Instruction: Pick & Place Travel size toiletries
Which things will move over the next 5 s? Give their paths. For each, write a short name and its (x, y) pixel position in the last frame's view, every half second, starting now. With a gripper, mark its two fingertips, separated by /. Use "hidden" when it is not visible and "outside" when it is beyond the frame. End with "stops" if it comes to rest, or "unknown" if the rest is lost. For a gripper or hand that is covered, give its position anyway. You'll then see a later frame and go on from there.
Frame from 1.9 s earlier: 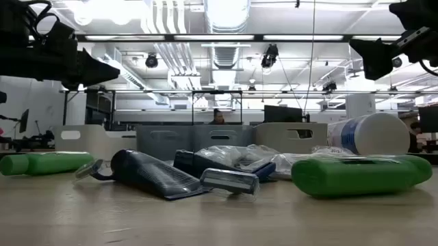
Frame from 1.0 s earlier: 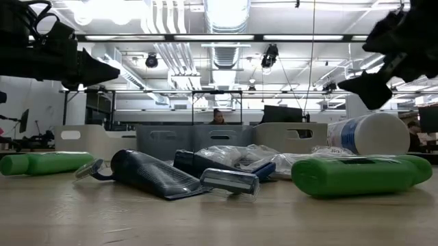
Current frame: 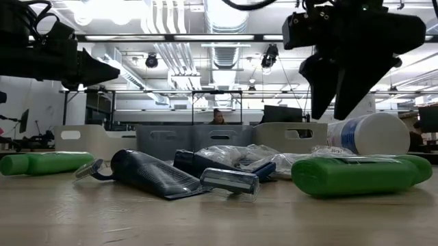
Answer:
small clear bag of white items: (333, 155) (333, 155) (334, 155) (336, 155) (343, 152) (348, 131) (325, 65) (301, 23) (292, 56) (288, 82) (280, 107)
robot's right gripper: (339, 119)/(317, 119) (348, 150)/(327, 139) (344, 165)/(327, 151) (341, 163)/(332, 156) (344, 163)/(343, 163) (347, 137)/(347, 137) (313, 45)/(313, 45) (296, 12)/(296, 12) (285, 51)/(285, 51) (280, 77)/(280, 77) (267, 104)/(267, 104)

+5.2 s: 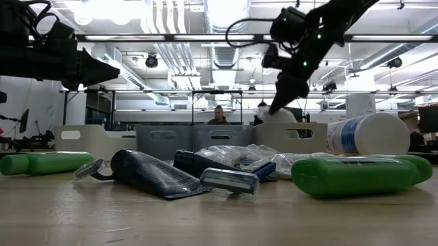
small clear bag of white items: (276, 118) (287, 139) (288, 141) hidden hidden hidden hidden hidden hidden hidden hidden
robot's right gripper: (270, 114)/(270, 114) (274, 140)/(274, 140) (277, 137)/(277, 136) (279, 138)/(278, 133) (280, 111)/(279, 109) (279, 85)/(278, 87) (292, 35)/(277, 48) (303, 16)/(287, 29) (273, 97)/(266, 101) (265, 141)/(255, 140) (265, 143)/(251, 138)

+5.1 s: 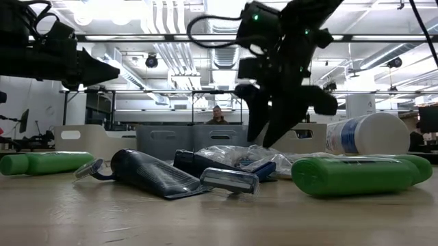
small clear bag of white items: (259, 155) (260, 156) (262, 151) (262, 112) (266, 76) (271, 88) (278, 114) (282, 134) hidden hidden hidden
robot's right gripper: (265, 147)/(251, 142) (262, 158)/(255, 154) (262, 153)/(262, 153) (257, 103)/(257, 103) (261, 53)/(261, 53) (264, 73)/(264, 73) (269, 106)/(269, 106) (269, 133)/(269, 133) (269, 136)/(268, 135) (273, 131)/(270, 129) (283, 114)/(281, 114)

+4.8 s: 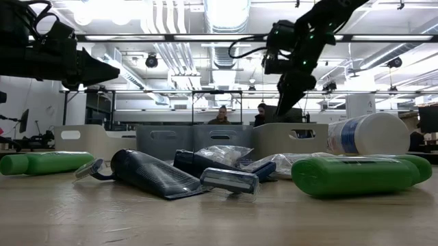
small clear bag of white items: (292, 166) (292, 166) (292, 166) (292, 166) (292, 166) (291, 165) (290, 160) (292, 120) (294, 57) (295, 32) (287, 82)
robot's right gripper: (279, 117)/(277, 116) (290, 116)/(288, 117) (293, 104)/(287, 106) (293, 117)/(288, 118) (302, 141)/(291, 141) (312, 161)/(291, 158) (304, 167)/(298, 165) (303, 127)/(302, 127) (293, 50)/(292, 50) (294, 36)/(294, 37) (289, 45)/(286, 46)

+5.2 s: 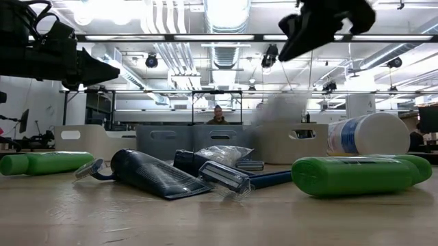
small clear bag of white items: (281, 114) (295, 158) (295, 158) (295, 158) (295, 158) (296, 157) (299, 153) (300, 138) (299, 111) (298, 93) (292, 93)
robot's right gripper: (283, 61)/(280, 61) (281, 76)/(279, 76) (296, 87)/(293, 88) (315, 117)/(306, 118) (311, 131)/(304, 130) (301, 164)/(296, 162) (305, 156)/(305, 156) (306, 134)/(306, 134) (307, 102)/(307, 102) (304, 87)/(304, 87) (294, 88)/(294, 88)

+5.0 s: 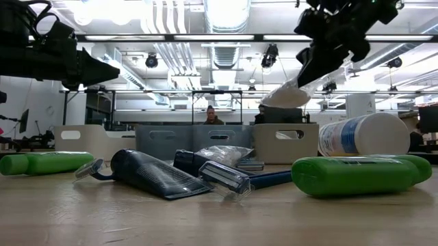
small clear bag of white items: (292, 93) (287, 100) (285, 110) (285, 129) (286, 139) stops
robot's right gripper: (294, 88)/(294, 88) (292, 95)/(292, 95) (290, 103)/(290, 103) (287, 127)/(287, 127) (289, 140)/(289, 140) (289, 139)/(289, 138) (292, 138)/(290, 136) (293, 113)/(291, 112) (300, 103)/(299, 103) (300, 101)/(298, 101) (303, 93)/(300, 94)

